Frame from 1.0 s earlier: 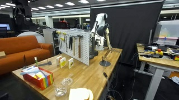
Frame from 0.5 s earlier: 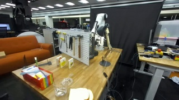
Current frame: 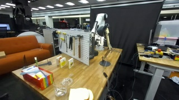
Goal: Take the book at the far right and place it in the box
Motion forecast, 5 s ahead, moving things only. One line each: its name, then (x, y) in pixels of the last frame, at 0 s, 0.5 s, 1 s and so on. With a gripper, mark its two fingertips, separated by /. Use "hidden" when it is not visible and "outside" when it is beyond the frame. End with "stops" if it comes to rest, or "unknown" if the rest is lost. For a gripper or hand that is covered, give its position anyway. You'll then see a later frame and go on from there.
black two-finger gripper: (19, 28)/(29, 26) (19, 28)/(29, 26) (22, 27)/(32, 26) (26, 27)/(36, 26) (34, 32)/(43, 30) (42, 37)/(50, 35) (49, 41)/(56, 39) (53, 44)/(60, 42) (58, 49)/(65, 48) (64, 54)/(71, 54) (66, 56)/(73, 57)

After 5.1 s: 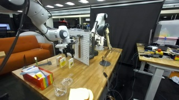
white book with yellow circle and dark animal: (71, 63) (71, 63) (70, 62) (68, 57) (65, 49) (55, 58) (46, 67) (39, 73) (41, 72) (44, 69) (46, 69)
black two-finger gripper: (66, 57)/(73, 57) (67, 60)/(72, 60) (68, 59)/(71, 59) (66, 53)/(68, 53) (62, 45)/(64, 45) (55, 52)/(56, 53) (47, 60)/(48, 61) (41, 66)/(42, 67) (42, 65)/(44, 65) (44, 62)/(46, 63) (45, 62)/(47, 63)

